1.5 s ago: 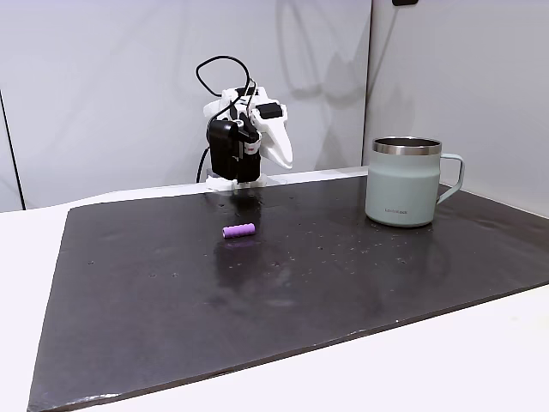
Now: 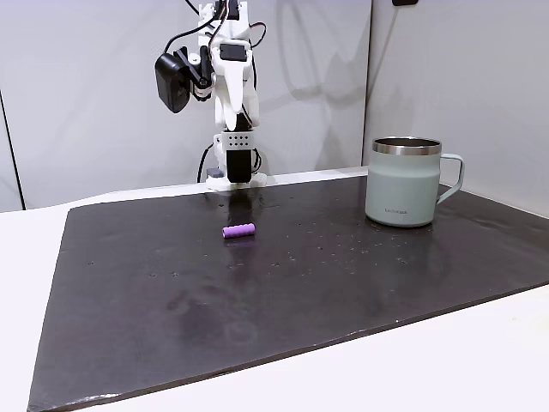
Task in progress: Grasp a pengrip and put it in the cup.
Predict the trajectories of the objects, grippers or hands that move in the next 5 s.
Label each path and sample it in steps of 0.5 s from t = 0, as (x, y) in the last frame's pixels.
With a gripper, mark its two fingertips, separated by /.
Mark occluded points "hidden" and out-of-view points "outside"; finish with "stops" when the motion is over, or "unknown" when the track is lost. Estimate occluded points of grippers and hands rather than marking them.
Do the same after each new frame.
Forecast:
purple pen grip: (238, 231) (238, 231) (238, 231) (238, 231) (235, 206) (230, 176) (232, 139) (279, 90) (365, 98) (399, 133) hidden
white robot gripper: (238, 113)/(232, 130) (234, 151)/(227, 158) (236, 197)/(223, 192) (242, 230)/(226, 220) (239, 211)/(226, 202) (234, 180)/(224, 173) (237, 143)/(229, 138) (284, 92)/(275, 91) (374, 94)/(359, 95) (414, 103)/(389, 112) (438, 103)/(401, 120)

